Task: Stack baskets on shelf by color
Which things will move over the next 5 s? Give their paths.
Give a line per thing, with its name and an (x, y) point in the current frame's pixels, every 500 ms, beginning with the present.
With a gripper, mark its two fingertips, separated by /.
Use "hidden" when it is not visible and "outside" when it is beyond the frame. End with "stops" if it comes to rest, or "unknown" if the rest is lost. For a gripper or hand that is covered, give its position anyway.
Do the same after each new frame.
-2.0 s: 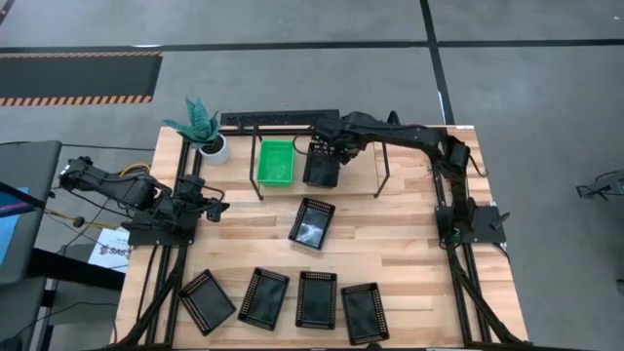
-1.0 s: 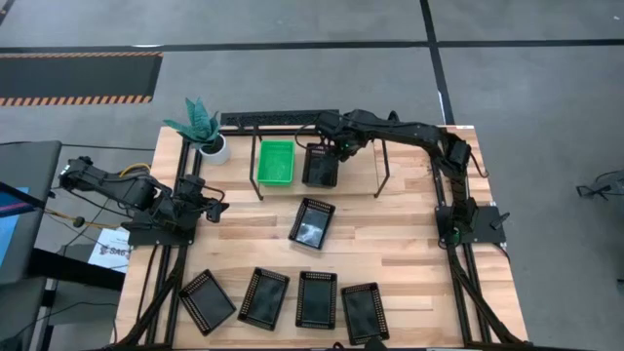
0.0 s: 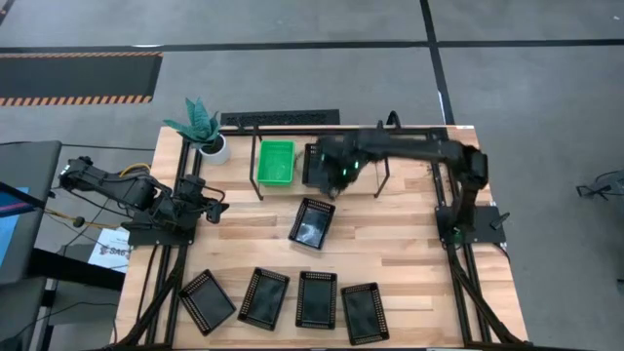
black plastic basket: (312, 223) (312, 223) (320, 213) (322, 211) (322, 208) (322, 205) (322, 203) (322, 204) (323, 205) (324, 192) (325, 174)
robot's right gripper: (335, 187)/(339, 183) (298, 255)/(302, 242) (303, 256)/(306, 248) (305, 261)/(305, 261) (319, 234)/(321, 227) (322, 192)/(325, 180) (317, 193)/(319, 182) (317, 192)/(318, 185) (320, 195)/(320, 195) (320, 176)/(320, 176) (329, 127)/(329, 127)

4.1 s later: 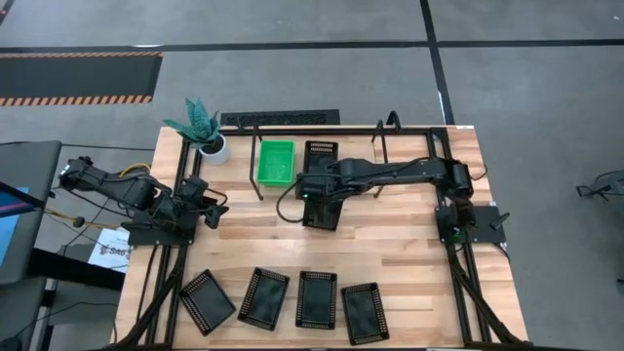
black plastic basket: (323, 206) (324, 188) (325, 171) (325, 157) (324, 158) (323, 159) stops
robot's right gripper: (321, 197)/(321, 196) (321, 163)/(321, 163) (332, 127)/(332, 127) (327, 136)/(327, 136) (325, 137)/(324, 136) (325, 137)/(324, 133) (326, 134)/(326, 126) (323, 126)/(325, 120) (318, 136)/(320, 130) (330, 144)/(333, 138) (345, 159)/(348, 154)

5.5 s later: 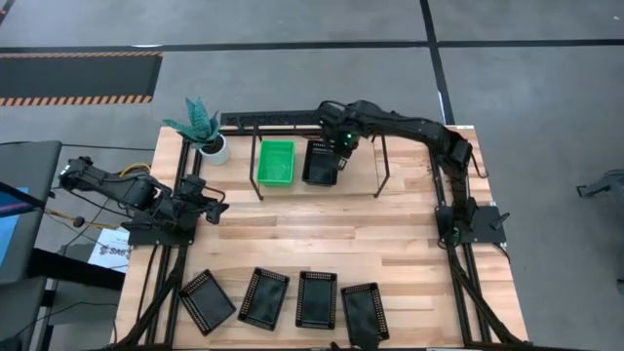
black plastic basket: (365, 313) (365, 313) (365, 313) (365, 313) (365, 313) (365, 313) (365, 313) (358, 290) (350, 261) (330, 173) (323, 149)
robot's right gripper: (341, 155)/(344, 149) (349, 160)/(351, 154) (341, 154)/(344, 149) (343, 154)/(346, 148) (361, 226)/(364, 219) (369, 346)/(371, 330) outside/(362, 339) (364, 349)/(365, 337) (349, 306)/(349, 306) (322, 200)/(322, 199) (316, 172)/(316, 172)

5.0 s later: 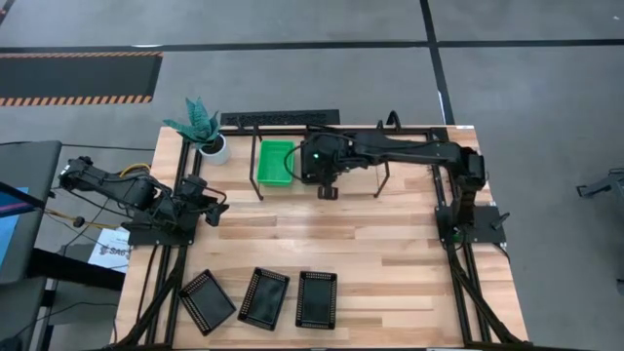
black plastic basket: (323, 149) (321, 157) stops
robot's right gripper: (316, 172)/(316, 172) (316, 180)/(316, 179) (315, 177)/(315, 174) (315, 174)/(316, 167) (315, 178)/(317, 168) (317, 213)/(322, 203) (317, 278)/(321, 264) (321, 279)/(325, 266) stops

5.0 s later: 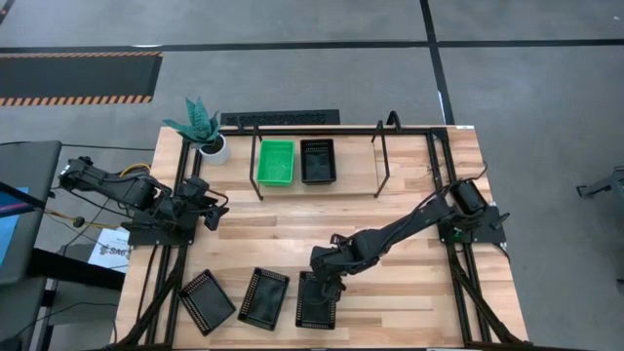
black plastic basket: (317, 300) (314, 298) (320, 272) (337, 211) (352, 163) (359, 164) (354, 155) stops
robot's left gripper: (218, 201)/(228, 209) (218, 201)/(228, 208) (218, 201)/(228, 208) (218, 201)/(229, 207) (218, 199)/(229, 203) (218, 198)/(229, 199) (218, 199)/(229, 200) (218, 207)/(228, 210) (215, 242)/(222, 251) (216, 265)/(221, 274) (208, 296)/(208, 296)
robot's right gripper: (322, 280)/(325, 268) (323, 280)/(325, 271) (320, 266)/(320, 266) (337, 195)/(337, 194) (363, 141)/(363, 141) (364, 149)/(364, 147) (357, 137)/(356, 132) (346, 130)/(348, 121) (328, 207)/(328, 197) (354, 285)/(356, 271) (383, 304)/(386, 289)

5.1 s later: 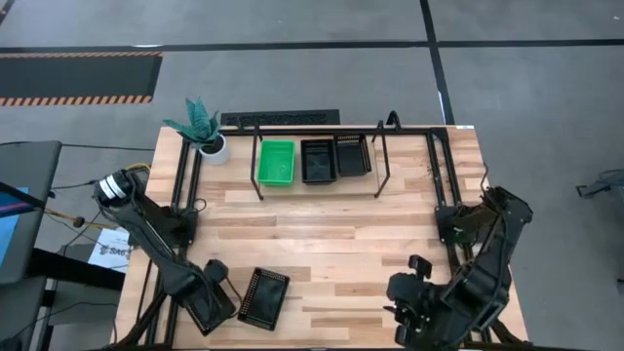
black plastic basket: (263, 298) (291, 302) (321, 291) (327, 284) (327, 284) (327, 284) (328, 277) (337, 242) (346, 208) (352, 175) (356, 149)
black plastic basket: (207, 302) (245, 304) (281, 291) (287, 282) (287, 282) (287, 282) (286, 282) (281, 283) stops
robot's left gripper: (212, 296)/(212, 296) (263, 308)/(263, 308) (299, 288)/(299, 288) (303, 281)/(305, 285) (276, 273)/(279, 286) (249, 267)/(252, 280) (246, 266)/(250, 279) (245, 263)/(250, 275) (248, 257)/(254, 268) (250, 236)/(258, 246) (251, 205)/(261, 210)
robot's right gripper: (385, 306)/(388, 291) (386, 309)/(389, 294) (371, 296)/(377, 283) (350, 290)/(357, 276) (328, 267)/(331, 250) (320, 262)/(317, 246) (324, 268)/(321, 254) (333, 253)/(333, 253) (348, 188)/(348, 187) (364, 136)/(364, 136) (357, 129)/(356, 128)

